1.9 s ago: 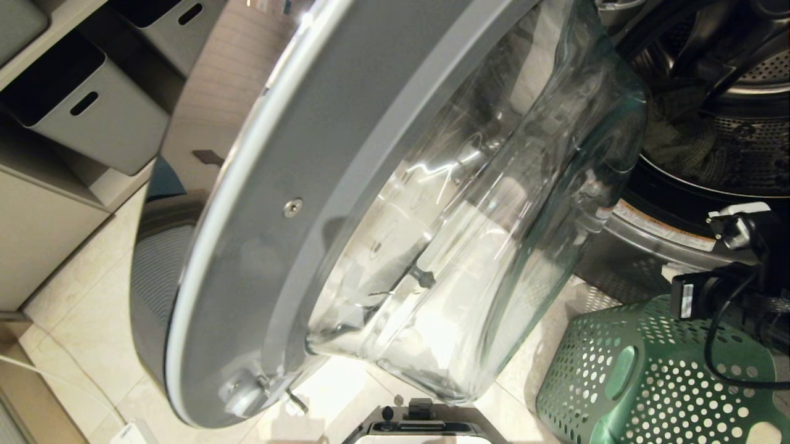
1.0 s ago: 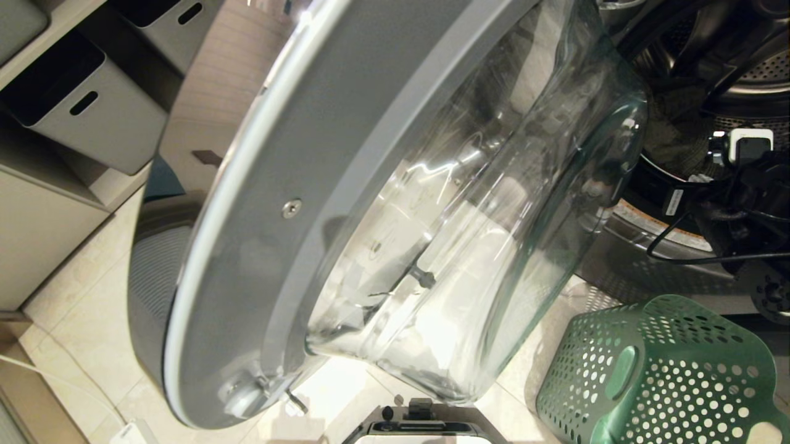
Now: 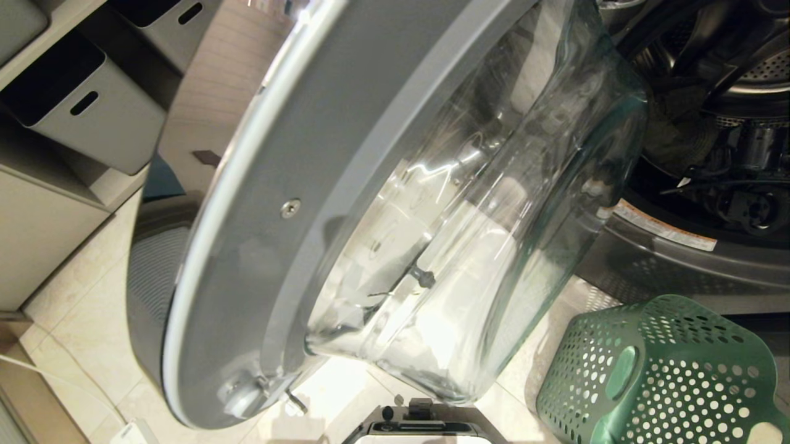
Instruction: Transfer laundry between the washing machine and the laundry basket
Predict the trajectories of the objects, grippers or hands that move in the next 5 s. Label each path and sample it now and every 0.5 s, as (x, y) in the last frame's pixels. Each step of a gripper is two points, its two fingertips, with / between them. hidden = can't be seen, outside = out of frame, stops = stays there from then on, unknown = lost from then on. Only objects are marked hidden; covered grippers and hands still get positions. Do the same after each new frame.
right gripper: (641, 162)/(676, 126) (648, 144)/(684, 109) (648, 128)/(683, 95) (645, 133)/(679, 99) (641, 140)/(675, 104) (640, 140)/(670, 108) (641, 132)/(654, 119) (641, 130)/(647, 124) (645, 123)/(651, 117) (663, 112)/(669, 106) (694, 107)/(700, 101)

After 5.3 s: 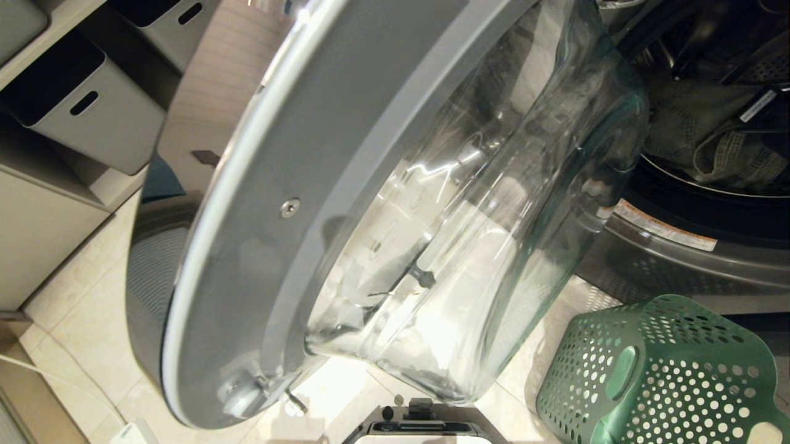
olive green denim garment: (689, 128) (692, 133) (702, 154) (706, 180) (708, 238) (729, 315) (751, 348) (743, 370) (671, 396) (621, 406) (620, 407)
right gripper: (722, 111)/(728, 105) (743, 135)/(749, 129) outside outside outside outside outside outside outside outside outside

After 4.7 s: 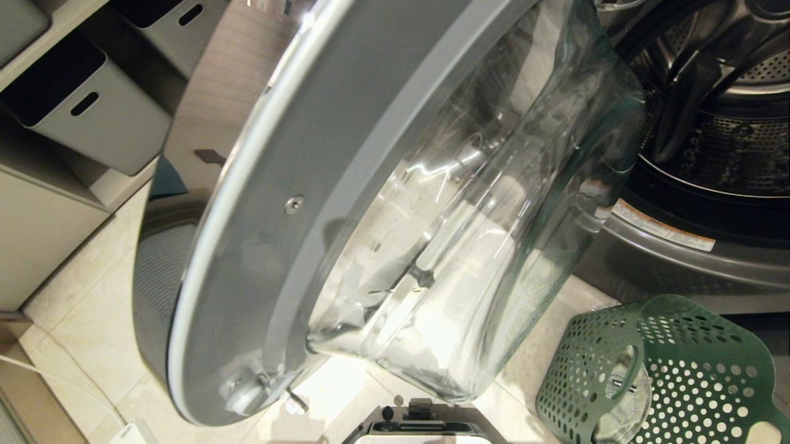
olive green denim garment: (620, 407) (620, 407) (620, 407) (620, 407) (620, 407) (620, 407) (619, 406) (617, 405) (613, 412) (609, 420) (605, 424)
round glass washing machine door: (385, 187) (385, 187) (385, 187) (385, 187) (385, 187) (386, 187) (390, 186) (400, 184) (406, 194) (410, 206) (410, 220)

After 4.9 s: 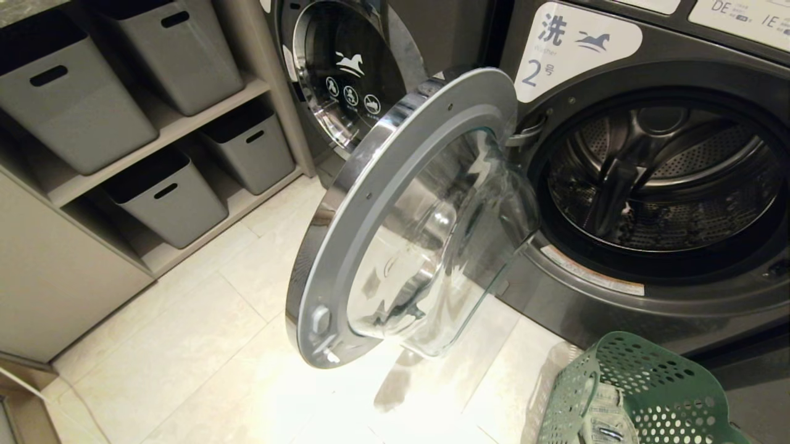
olive green denim garment: (605, 424) (593, 419) (545, 396) (478, 369) (441, 359) (431, 357) (416, 356) (389, 356) (361, 356) stops
round glass washing machine door: (410, 220) (386, 223) (280, 248) (151, 290) (93, 316) (77, 327) (53, 328) (25, 325) (6, 322) stops

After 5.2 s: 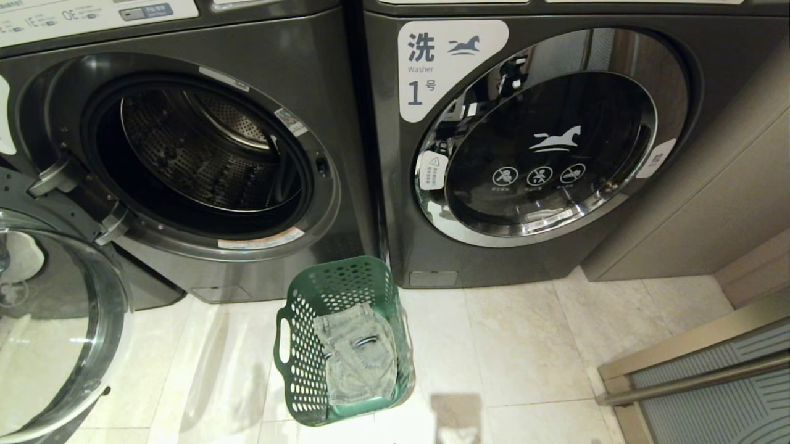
round glass washing machine door: (4, 321) (4, 321) (4, 321) (4, 321) (4, 321) (4, 321) (12, 324) (37, 320) (83, 292) (130, 231) (156, 193)

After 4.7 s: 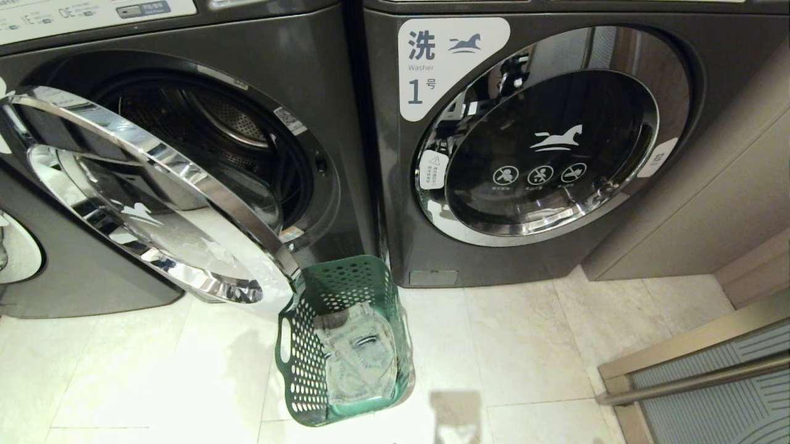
round glass washing machine door: (151, 200) (160, 188) (160, 186) (169, 173) (174, 167) (179, 160) (183, 155) stops
left gripper: outside (173, 295)/(174, 304) (251, 272)/(253, 279) (281, 239)/(286, 244) (295, 214)/(300, 218) (307, 193)/(312, 197) (319, 183)/(324, 187) (317, 183)/(322, 187) (267, 205)/(272, 209) (142, 283)/(148, 289) outside

